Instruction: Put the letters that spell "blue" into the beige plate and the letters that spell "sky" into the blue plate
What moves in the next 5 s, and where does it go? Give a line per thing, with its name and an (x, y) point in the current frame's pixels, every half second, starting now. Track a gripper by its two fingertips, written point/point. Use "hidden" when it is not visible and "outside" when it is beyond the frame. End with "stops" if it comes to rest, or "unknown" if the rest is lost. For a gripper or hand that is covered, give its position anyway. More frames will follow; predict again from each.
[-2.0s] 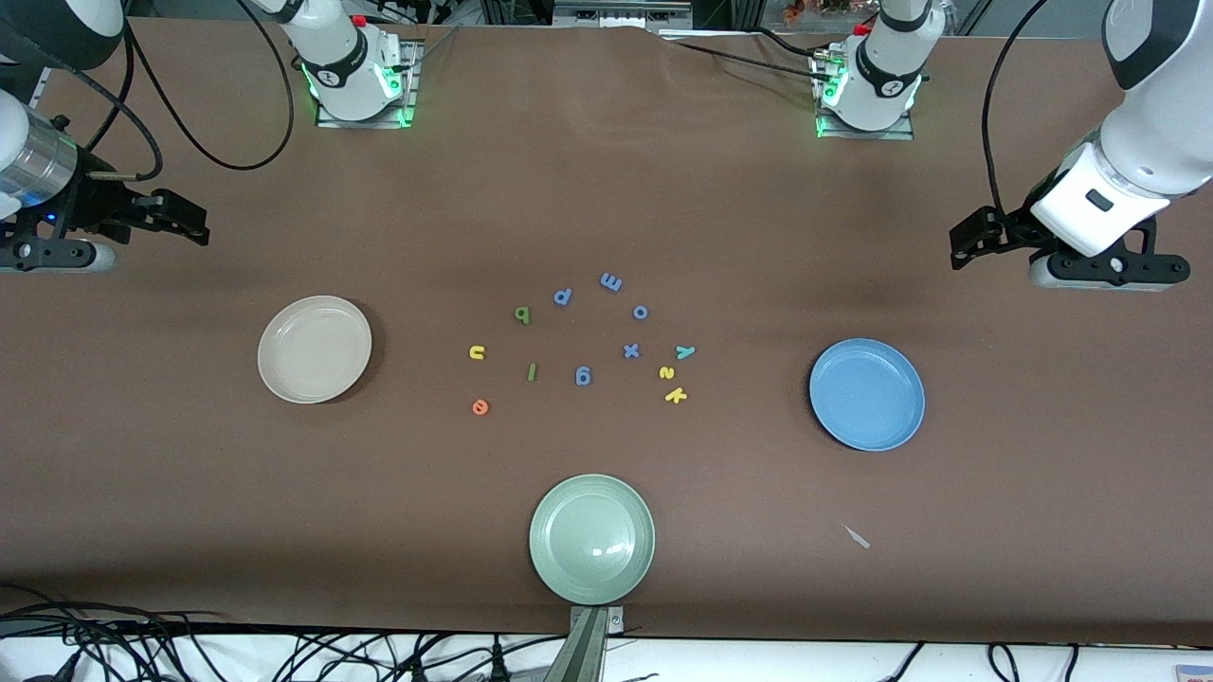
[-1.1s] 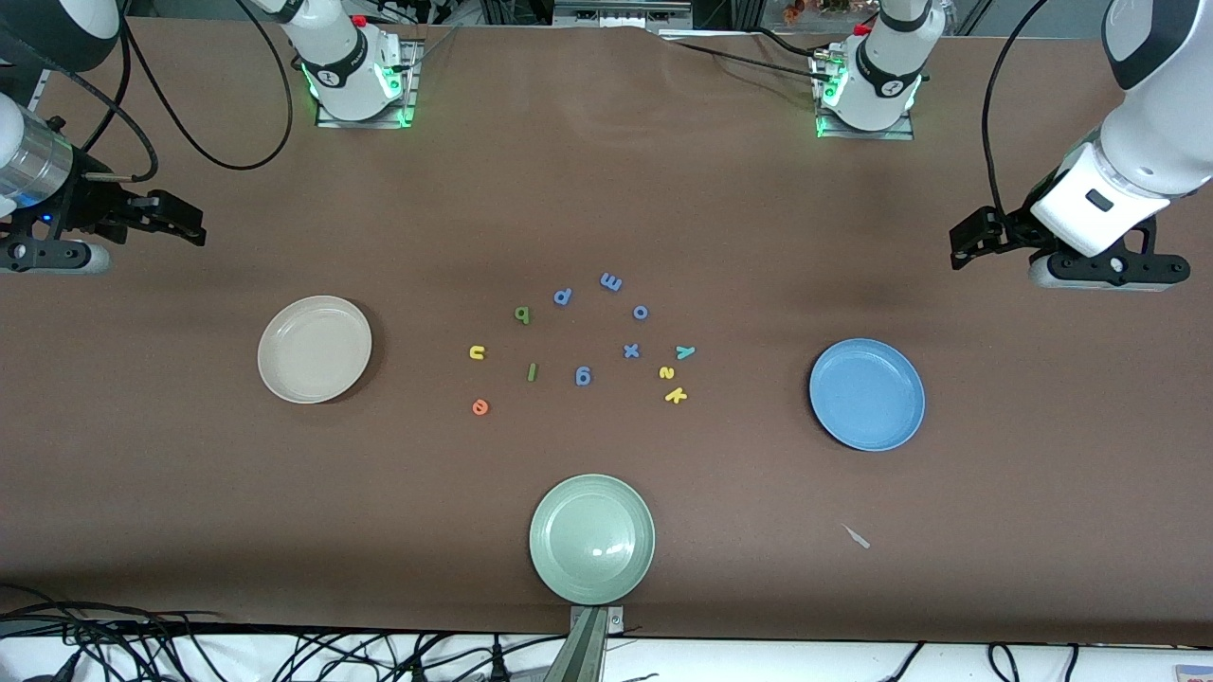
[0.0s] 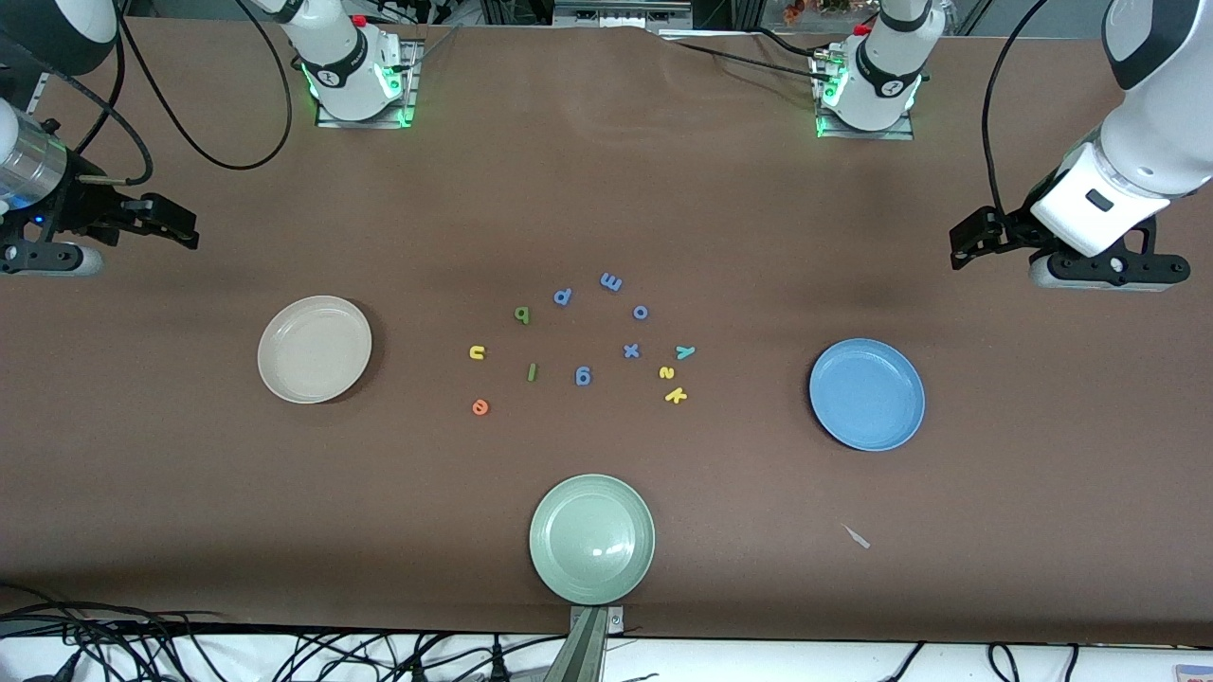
robot's right gripper: (121, 240)/(193, 243) (147, 265)/(217, 266) (243, 311)/(307, 308) (326, 351)/(382, 357) (405, 380)/(457, 387) (445, 398)/(493, 406) (454, 398)/(499, 405) (471, 406)/(485, 408) (426, 405)/(441, 407) (324, 362)/(340, 362) (287, 330)/(305, 329)

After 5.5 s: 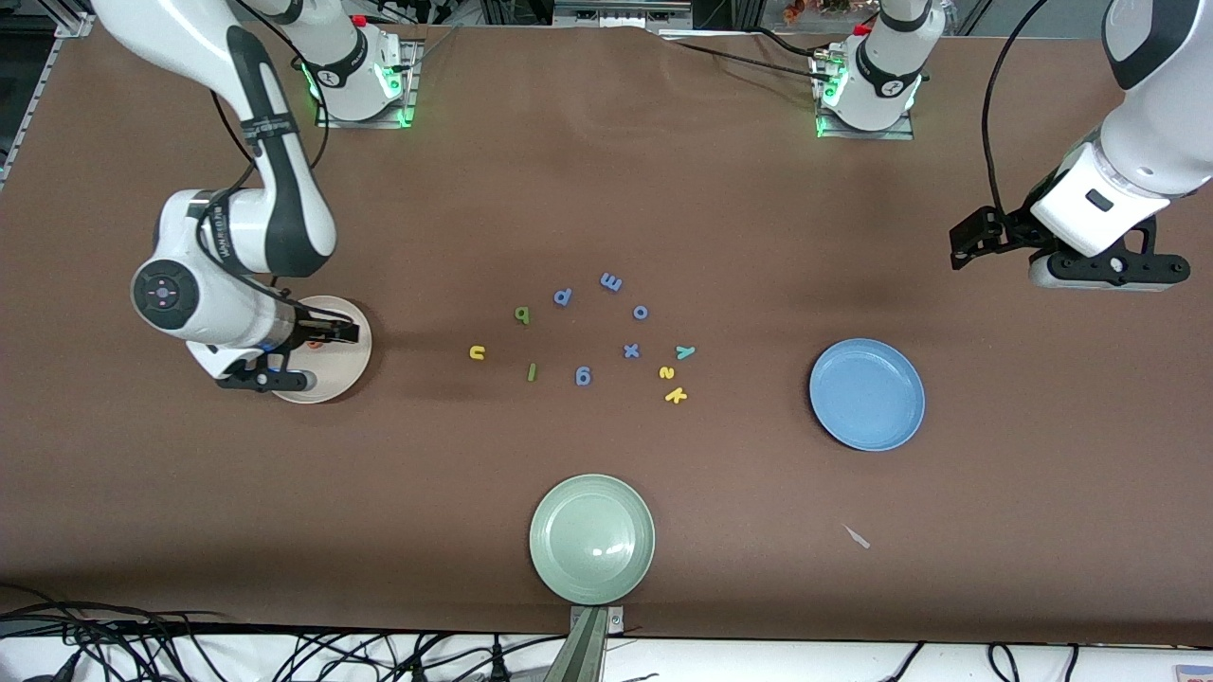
yellow letter u: (478, 352) (478, 352) hidden hidden hidden hidden hidden hidden hidden (284, 364) (284, 364)
robot's right gripper: (300, 334)/(351, 337) (389, 341)/(439, 352) (450, 343)/(497, 355) (454, 346)/(499, 355) (469, 352)/(488, 355) (453, 361)/(467, 363) (360, 349)/(375, 349) (299, 342)/(317, 343) (316, 347)/(368, 349) (411, 347)/(461, 356) (487, 356)/(534, 367)

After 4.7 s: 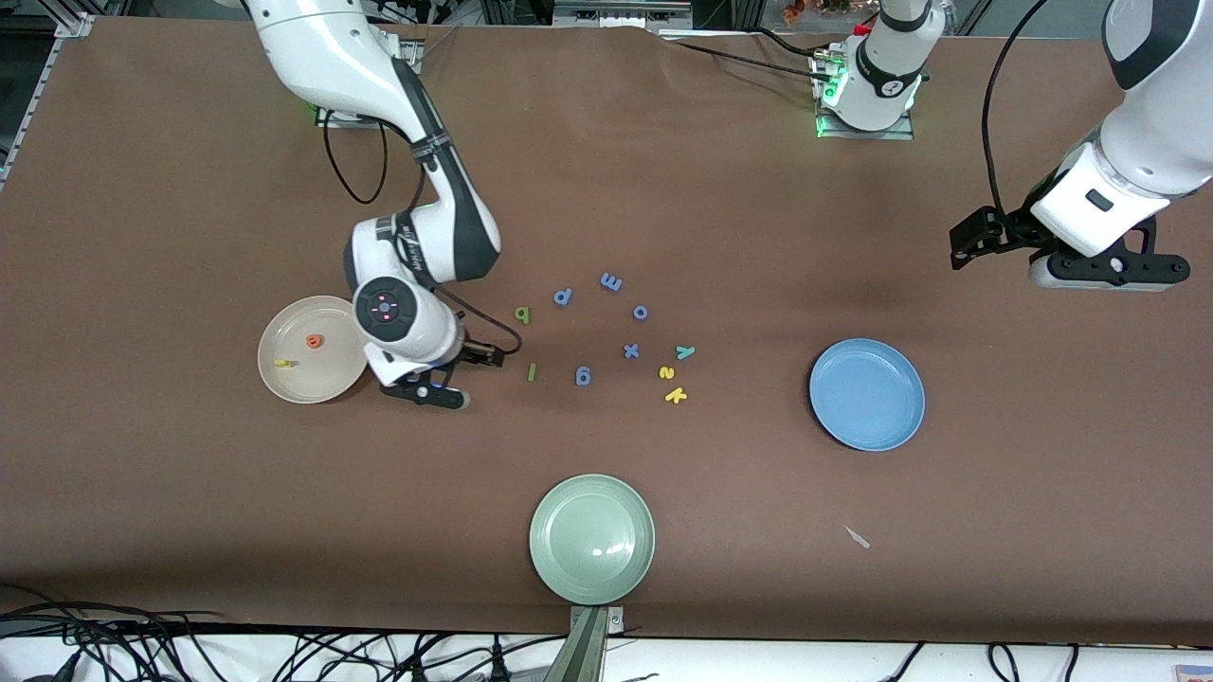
green letter l: (533, 373) (533, 373) hidden hidden hidden hidden hidden hidden (324, 333) stops
robot's left gripper: (956, 261)/(1028, 264) (956, 261)/(1028, 264) (956, 261)/(1028, 264) (956, 261)/(1028, 264) (956, 261)/(1028, 264) (956, 261)/(1028, 264) (953, 265)/(1025, 267) (921, 296)/(985, 298) (825, 346)/(883, 351) (742, 342)/(793, 363) (678, 340)/(714, 377)
robot's right gripper: (440, 349)/(489, 360) (501, 360)/(547, 370) (519, 375)/(548, 381) (532, 376)/(537, 377) (471, 374)/(476, 375) (362, 362)/(367, 361) (318, 336)/(330, 335) (350, 340)/(400, 338) (434, 330)/(485, 330) (481, 322)/(530, 321) (490, 316)/(538, 314)

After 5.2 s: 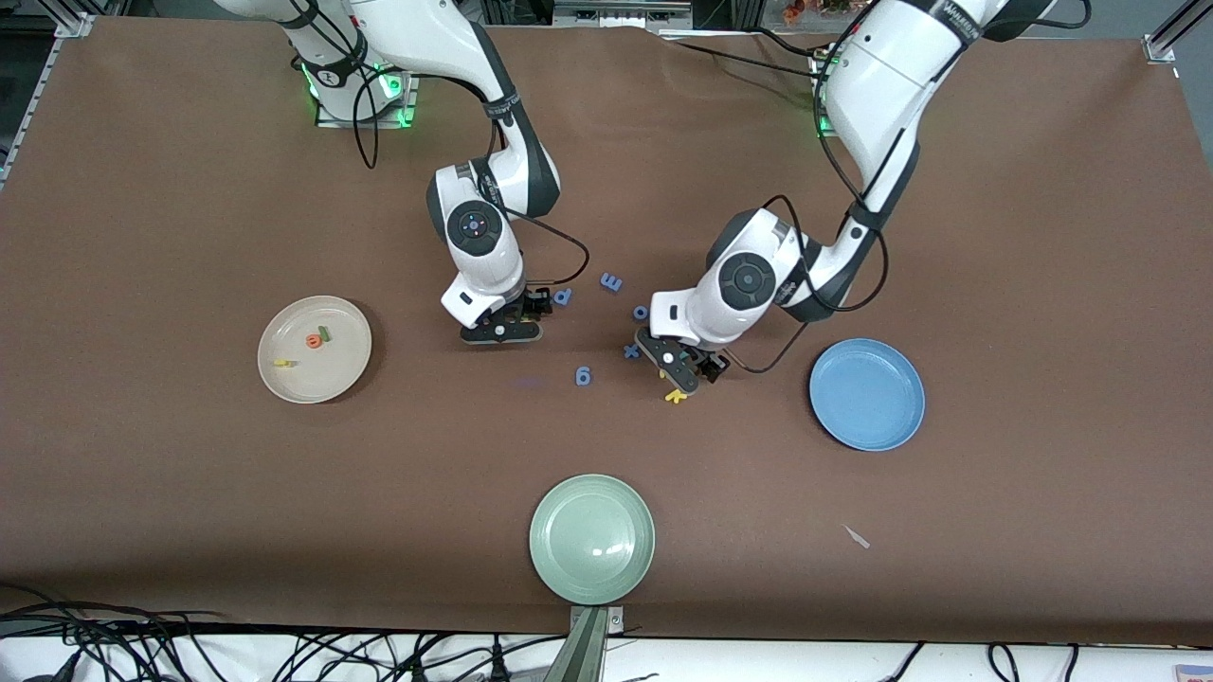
robot's left gripper: (663, 334)/(696, 370) (663, 333)/(686, 362) (674, 347)/(682, 357) (700, 353)/(709, 363) (807, 388)/(819, 398) (839, 393)/(859, 408) (757, 376)/(807, 399) (682, 352)/(733, 364) (660, 350)/(710, 359) stops
robot's right gripper: (493, 318)/(536, 316) (509, 319)/(527, 318) (478, 328)/(492, 328) (365, 337)/(380, 336) (305, 337)/(330, 336) (309, 336)/(363, 335) (324, 319)/(381, 320) (321, 303)/(384, 300) (240, 293)/(307, 291) (153, 267)/(225, 270) (120, 249)/(191, 253)

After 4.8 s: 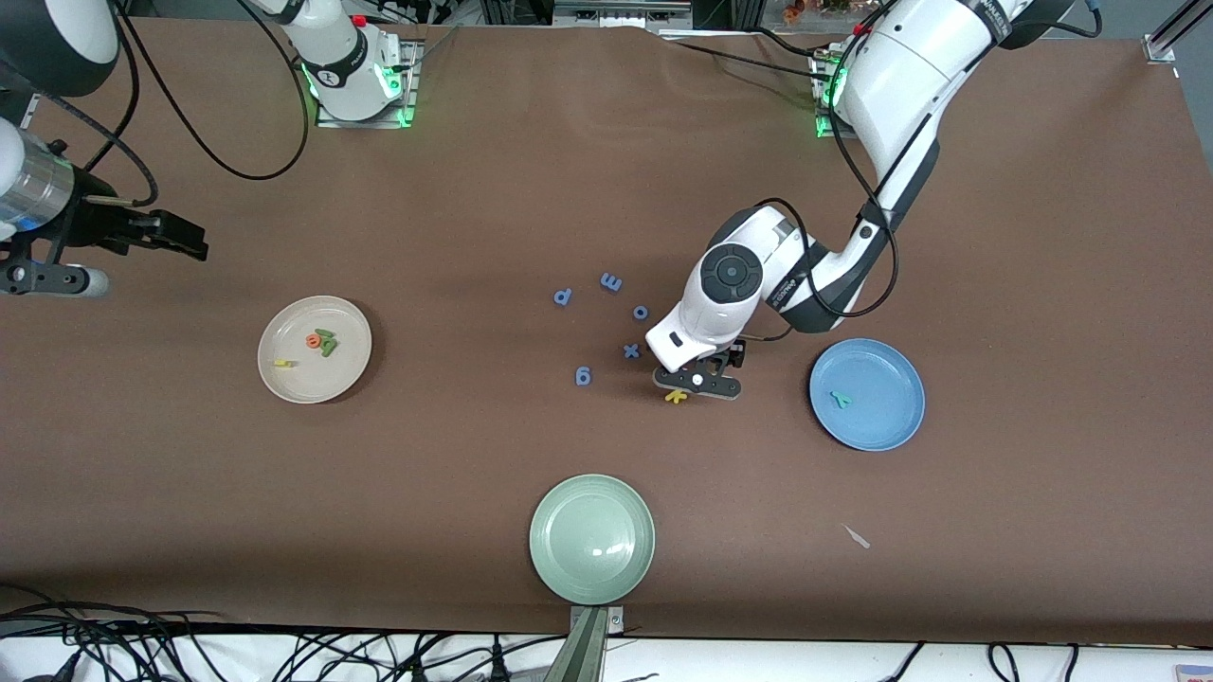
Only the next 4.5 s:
robot's left gripper: (664, 354)/(714, 363) (668, 356)/(718, 365) (663, 356)/(713, 365) (658, 360)/(706, 369) (655, 357)/(702, 366) (656, 359)/(695, 363) (648, 371)/(686, 376) (657, 375)/(674, 377) (673, 375)/(688, 376) (759, 392)/(774, 394)

